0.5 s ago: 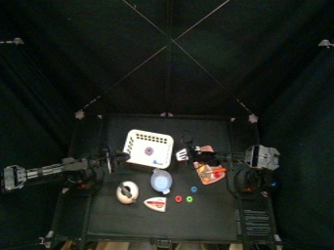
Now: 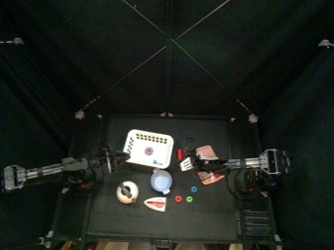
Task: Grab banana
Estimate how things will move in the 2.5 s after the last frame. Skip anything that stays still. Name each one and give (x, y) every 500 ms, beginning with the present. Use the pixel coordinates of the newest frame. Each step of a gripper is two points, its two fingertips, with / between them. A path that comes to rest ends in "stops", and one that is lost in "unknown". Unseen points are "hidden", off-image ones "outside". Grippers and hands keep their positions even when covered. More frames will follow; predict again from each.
right gripper: (182, 164)/(183, 168) (191, 168)/(192, 171) (193, 169)/(194, 172) stops

